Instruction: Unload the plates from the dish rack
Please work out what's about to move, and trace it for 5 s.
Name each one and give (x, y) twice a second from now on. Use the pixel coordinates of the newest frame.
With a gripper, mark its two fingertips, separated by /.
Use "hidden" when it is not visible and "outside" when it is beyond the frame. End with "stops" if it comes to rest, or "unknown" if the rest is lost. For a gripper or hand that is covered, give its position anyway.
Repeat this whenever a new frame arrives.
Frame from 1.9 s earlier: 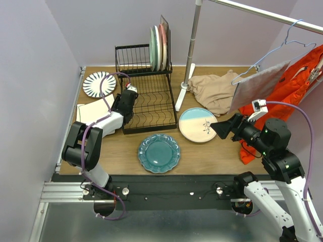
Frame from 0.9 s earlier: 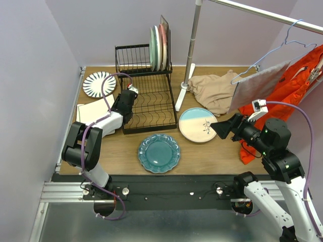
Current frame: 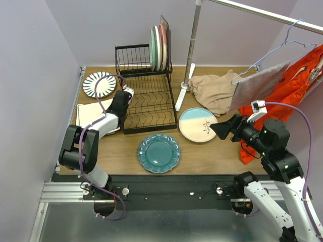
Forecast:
robot's left gripper: (113, 110)/(118, 112) (110, 104)/(113, 104) (115, 97)/(115, 97) (119, 105)/(119, 105) (119, 111)/(119, 111) (119, 113)/(119, 113) (120, 116)/(120, 116) (119, 122)/(119, 122) (118, 123)/(118, 123) (116, 121)/(116, 121) (112, 88)/(123, 87)

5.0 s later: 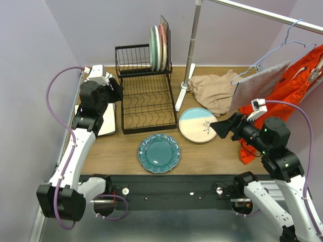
robot's left gripper: (112, 87)/(123, 87) (129, 52)/(137, 55) (148, 45)/(152, 47) (151, 45)/(153, 46) (155, 43)/(155, 43) (153, 45)/(156, 45) (153, 45)/(156, 45) (155, 45)/(157, 46) (154, 53)/(157, 53) stops
robot's right gripper: (211, 123)/(224, 123) (211, 123)/(224, 122) (212, 119)/(226, 119) (212, 117)/(227, 117) (213, 116)/(227, 116) stops

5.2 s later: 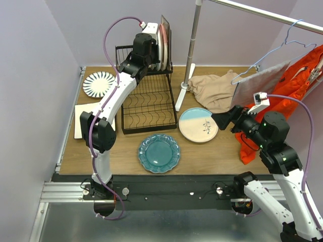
mint green flower plate: (154, 48) (154, 48) hidden hidden hidden (152, 36) (150, 42) (162, 81) (170, 110) (175, 117) (182, 118)
robot's left gripper: (155, 52)/(157, 52) (155, 51)/(157, 51) (155, 51)/(157, 51) (153, 45)/(156, 45) (154, 49)/(156, 50) (152, 45)/(155, 46) (151, 54)/(153, 55) (165, 99)/(167, 101) (171, 127)/(172, 129) (177, 130)/(178, 132) (185, 131)/(185, 132)
robot's right gripper: (213, 114)/(227, 115) (213, 114)/(227, 115) (213, 115)/(227, 115) (213, 115)/(227, 115) (213, 115)/(227, 115) (211, 117)/(224, 117) (209, 119)/(221, 120) (204, 124)/(215, 127) (204, 117)/(213, 124) (199, 111)/(208, 118) (192, 118)/(198, 123)

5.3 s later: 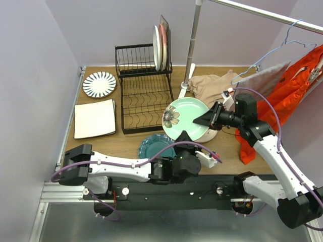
mint green flower plate: (186, 119) (188, 119) (190, 115) (194, 120) (200, 129) (199, 135) (199, 137) (200, 137) (200, 137) (200, 135) (200, 134)
robot's left gripper: (185, 132)/(186, 133) (186, 130)/(188, 137) (194, 132)/(198, 142) (183, 112)/(192, 125) (167, 84)/(177, 92) (169, 99)/(176, 108) (174, 105)/(179, 114) (177, 109)/(182, 118) (178, 110)/(183, 120) (180, 114)/(184, 123) (182, 117)/(185, 126)
robot's right gripper: (194, 122)/(195, 123) (195, 123)/(197, 124) (197, 118)/(198, 119) (201, 123)/(202, 124) (207, 131)/(208, 132) (207, 137)/(208, 138) (207, 139)/(209, 139) (207, 139)/(208, 140) (208, 139)/(209, 139) (208, 137)/(209, 138) (207, 136)/(208, 137)

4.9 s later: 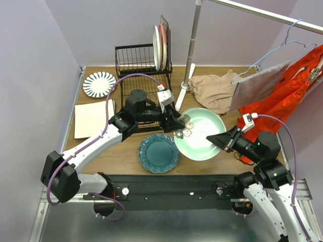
mint green flower plate: (200, 134) (199, 134) (198, 135) (198, 137) (197, 139) (195, 142) (195, 140) (202, 134) (217, 137) (231, 143) (228, 141)
robot's left gripper: (182, 116)/(185, 126) (183, 117)/(186, 126) (184, 122)/(184, 124) (185, 126)/(185, 128) (184, 129)/(184, 129) (183, 132)/(183, 132) (181, 133)/(181, 133) (185, 125)/(185, 125) (206, 126)/(206, 126) (220, 135)/(220, 135) (217, 133)/(217, 133)
robot's right gripper: (207, 136)/(208, 137) (206, 136)/(207, 136) (206, 137)/(207, 137) (205, 139)/(206, 139) (205, 140)/(206, 140) (204, 141)/(206, 141) (207, 138)/(212, 141) (227, 125)/(235, 132) (238, 119)/(247, 123) (240, 119)/(249, 123) (242, 121)/(250, 124)

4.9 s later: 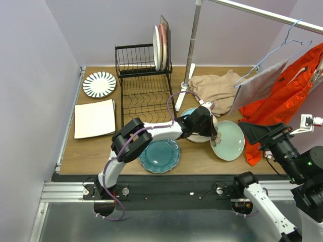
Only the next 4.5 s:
mint green flower plate: (228, 141) (231, 141) (234, 142) (235, 144) (236, 147) (236, 148) stops
robot's left gripper: (216, 133)/(216, 133) (221, 133)/(221, 133) (223, 135)/(224, 135) (224, 138)/(227, 139) (220, 144)/(226, 145) (218, 146)/(225, 147) (216, 148)/(226, 149) (207, 147)/(217, 147) (198, 120)/(208, 121) (145, 61)/(151, 61)
robot's right gripper: (241, 120)/(250, 124) (243, 122)/(251, 125) (243, 121)/(252, 125) (243, 121)/(252, 125) (243, 122)/(252, 125) (244, 122)/(253, 126) (245, 122)/(253, 126) (246, 123)/(254, 126) (231, 123)/(242, 125) (217, 122)/(229, 123)

